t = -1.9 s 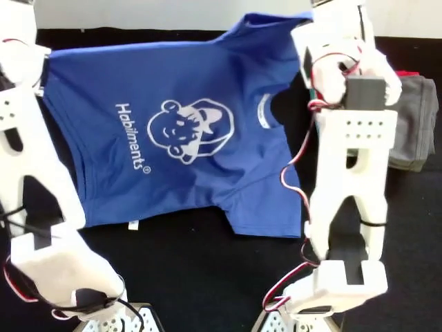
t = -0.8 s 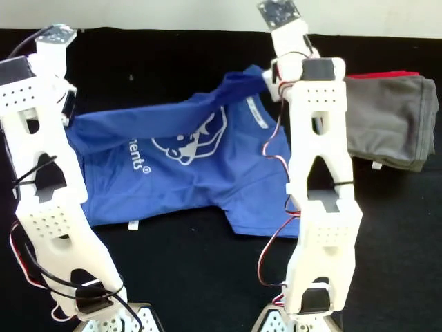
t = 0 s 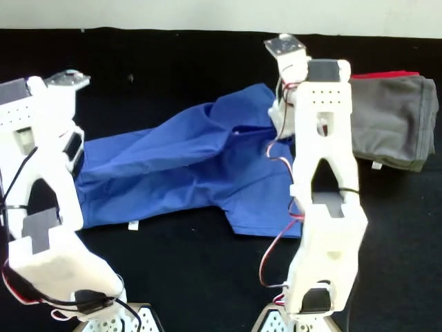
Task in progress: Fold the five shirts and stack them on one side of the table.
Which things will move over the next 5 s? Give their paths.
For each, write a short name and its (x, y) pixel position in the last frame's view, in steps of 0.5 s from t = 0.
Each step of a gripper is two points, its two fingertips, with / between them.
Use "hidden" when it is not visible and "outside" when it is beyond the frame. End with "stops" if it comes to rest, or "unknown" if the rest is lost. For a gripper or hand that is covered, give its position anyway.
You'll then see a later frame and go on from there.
blue T-shirt: (193, 167) (196, 169) (198, 171) (200, 173) (192, 171) (183, 169) (176, 168) stops
left gripper: (82, 168)/(80, 165) (83, 183)/(79, 179) (84, 198)/(79, 193) (86, 213)/(78, 207) (83, 187)/(76, 182) (80, 161)/(75, 157) (75, 139)/(71, 137) (63, 137)/(58, 135) (51, 137)/(39, 139) (52, 165)/(41, 166) (64, 180)/(54, 181)
right gripper: (278, 133)/(282, 133) (282, 156)/(288, 155) (286, 179)/(294, 177) (290, 202)/(300, 199) (276, 174)/(284, 172) (261, 146)/(267, 144) (254, 123)/(258, 122) (269, 120)/(275, 118) (253, 107)/(266, 104) (234, 118)/(249, 113) (221, 164)/(235, 157)

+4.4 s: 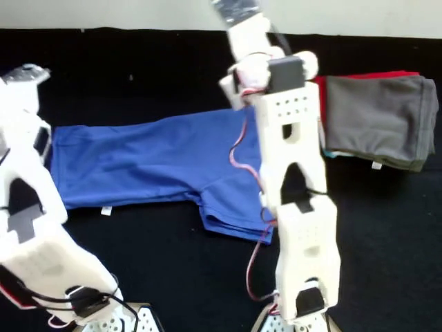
blue T-shirt: (177, 167) (177, 167) (177, 167) (177, 167) (177, 167) (176, 167) (176, 166) (174, 164) (169, 160) (164, 157) (162, 155)
left gripper: (50, 163)/(38, 163) (62, 177)/(51, 178) (74, 191)/(64, 193) (79, 197)/(69, 199) stops
right gripper: (237, 109)/(251, 104) (224, 155)/(238, 148) (210, 200)/(224, 192) (205, 226)/(219, 216) (209, 230)/(219, 222) (216, 230)/(220, 226) (227, 219)/(230, 216) (236, 197)/(240, 194) (240, 165)/(246, 162) (244, 132)/(252, 129) (217, 141)/(226, 138)

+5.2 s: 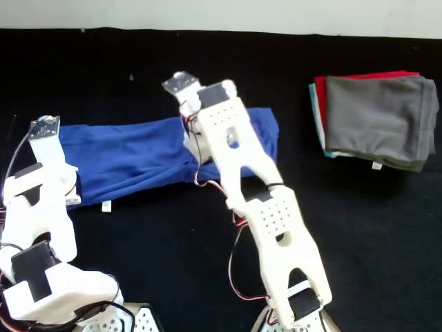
blue T-shirt: (162, 155) (162, 155) (162, 155) (162, 155) (162, 156) (162, 156) (162, 156) (162, 156) (157, 157) (143, 158) (96, 166)
left gripper: (79, 197)/(69, 199) (79, 197)/(69, 199) (79, 197)/(69, 199) (75, 192)/(66, 192) (67, 180)/(57, 177) (59, 176)/(51, 163) (72, 175)/(66, 164) (74, 169)/(70, 163) (66, 164)/(64, 160) (49, 161)/(47, 158) outside
right gripper: (198, 156)/(207, 152) (195, 144)/(202, 140) (173, 160)/(180, 155) (169, 171)/(176, 166) (166, 167)/(173, 163) (165, 166)/(172, 161) (193, 130)/(201, 126) (204, 121)/(212, 117) (233, 123)/(242, 119) (298, 126)/(310, 124) (307, 183)/(319, 181)

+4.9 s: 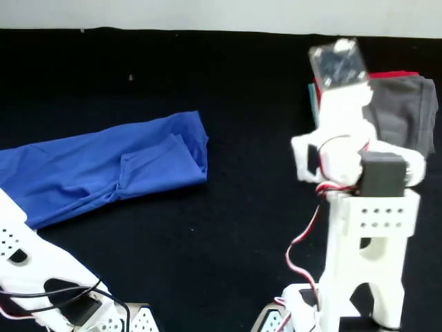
blue T-shirt: (91, 168) (113, 160) (143, 157) (149, 155) (150, 154) stops
left gripper: outside (75, 133)/(73, 129) (156, 128)/(154, 125) (187, 129)/(185, 125) (194, 140)/(189, 135) (199, 152)/(191, 146) (202, 162)/(191, 155) (196, 161)/(186, 154) (191, 159)/(181, 152) (206, 145)/(195, 140) (207, 177)/(197, 172)
right gripper: (311, 173)/(324, 172) (290, 222)/(300, 221) (284, 244)/(293, 242) stops

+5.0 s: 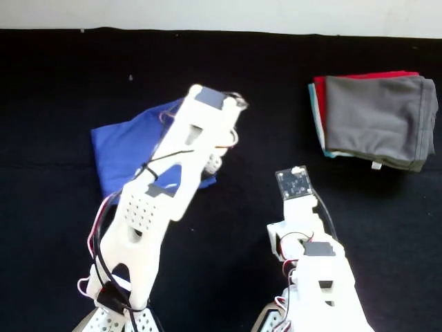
left gripper: (207, 177)/(197, 172) (194, 147)/(185, 143) (186, 123)/(176, 121) (188, 122)/(179, 120) (164, 115)/(155, 113) (137, 129)/(128, 128) (149, 129)/(140, 128) (209, 149)/(200, 144) (229, 145)/(221, 140) (137, 147)/(128, 145) (97, 191)/(88, 192)
right gripper: (284, 247)/(293, 245) (284, 247)/(293, 245) (284, 247)/(293, 245) (284, 247)/(293, 245) (284, 247)/(293, 245) (284, 247)/(293, 245) (284, 247)/(293, 245) (284, 247)/(293, 245) (284, 247)/(293, 245) (282, 231)/(292, 229) (231, 161)/(241, 157)

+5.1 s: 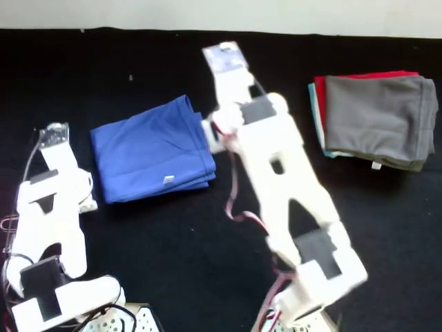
blue T-shirt: (152, 151) (152, 151) (168, 150) (185, 149) (198, 148) (198, 148) (198, 148) (221, 142) (284, 128) (326, 135) (325, 133)
right gripper: (218, 144)/(229, 140) (182, 133)/(191, 128) (198, 134)/(207, 128) (214, 135)/(223, 128) (226, 137)/(234, 128) (222, 144)/(228, 127) (218, 151)/(221, 125) (245, 140)/(247, 130) (300, 120)/(303, 114) (352, 131)/(355, 125) (348, 129)/(353, 121)

